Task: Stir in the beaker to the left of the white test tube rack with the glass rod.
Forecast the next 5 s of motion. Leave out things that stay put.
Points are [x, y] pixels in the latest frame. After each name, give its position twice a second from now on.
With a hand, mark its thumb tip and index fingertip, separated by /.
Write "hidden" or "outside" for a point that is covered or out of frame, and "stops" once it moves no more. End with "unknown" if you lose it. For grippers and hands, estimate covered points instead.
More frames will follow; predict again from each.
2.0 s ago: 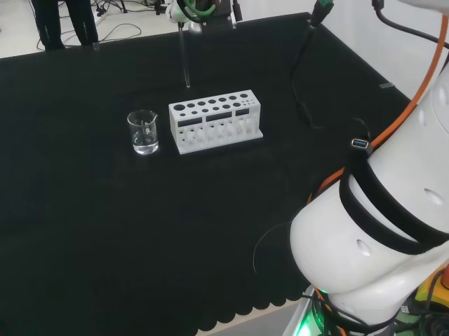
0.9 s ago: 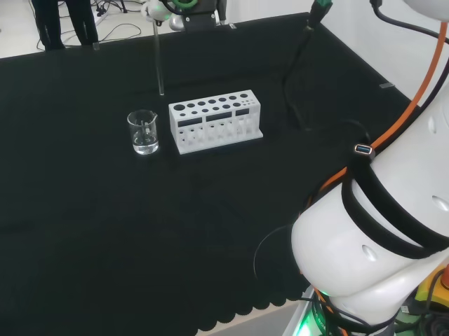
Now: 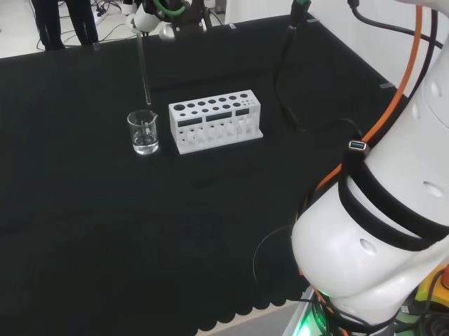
glass rod: [143, 64] [136, 69] [134, 77] [136, 85] [137, 93] [140, 102] [138, 106] [131, 106] [140, 103] [135, 103] [130, 102]
five-fingered robot hand: [142, 28]/[134, 29] [135, 33]/[128, 34] [133, 41]/[126, 43] [135, 50]/[128, 52] [137, 59]/[130, 61] [141, 69]/[134, 71] [139, 74]/[132, 77] [131, 75]/[124, 77] [140, 71]/[133, 73] [135, 70]/[128, 73] [130, 70]/[123, 72]

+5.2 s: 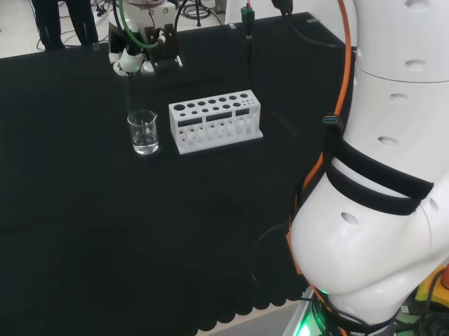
glass rod: [128, 102] [142, 98] [149, 98] [145, 102] [138, 105] [140, 100] [146, 100] [143, 104] [140, 104] [143, 101] [146, 98]
five-fingered robot hand: [128, 69]/[121, 72] [145, 65]/[137, 67] [153, 65]/[146, 67] [147, 70]/[140, 72] [140, 73]/[133, 75] [141, 67]/[134, 70] [147, 67]/[140, 69] [143, 72]/[136, 74] [140, 72]/[133, 74] [143, 69]/[136, 71] [147, 66]/[140, 68]

